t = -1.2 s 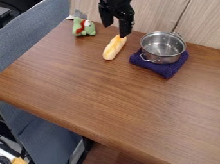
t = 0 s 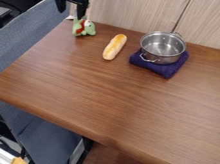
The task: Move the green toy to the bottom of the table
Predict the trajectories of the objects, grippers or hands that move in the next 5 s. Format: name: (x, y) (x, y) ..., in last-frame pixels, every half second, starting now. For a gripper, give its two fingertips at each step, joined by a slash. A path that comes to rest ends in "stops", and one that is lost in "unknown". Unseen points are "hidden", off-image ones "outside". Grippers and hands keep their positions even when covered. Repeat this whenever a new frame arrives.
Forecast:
green teddy bear: (84, 27) (84, 27) (85, 27) (84, 27) (82, 25) (78, 21) (73, 16) (85, 43) (103, 85) (114, 108) (122, 104)
black robot gripper: (62, 12)/(80, 19) (65, 20)/(81, 25) (68, 28)/(82, 32) (71, 29)/(80, 31) (70, 28)/(76, 29) (65, 24)/(71, 26) (59, 20)/(66, 22) (69, 46)/(75, 49) (87, 86)/(92, 89) (101, 108)/(108, 112) (110, 104)/(115, 107)

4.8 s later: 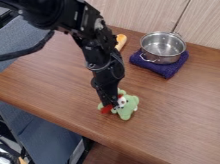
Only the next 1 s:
black robot gripper: (107, 104)/(114, 107) (106, 92)/(115, 103) (99, 71)/(113, 89)

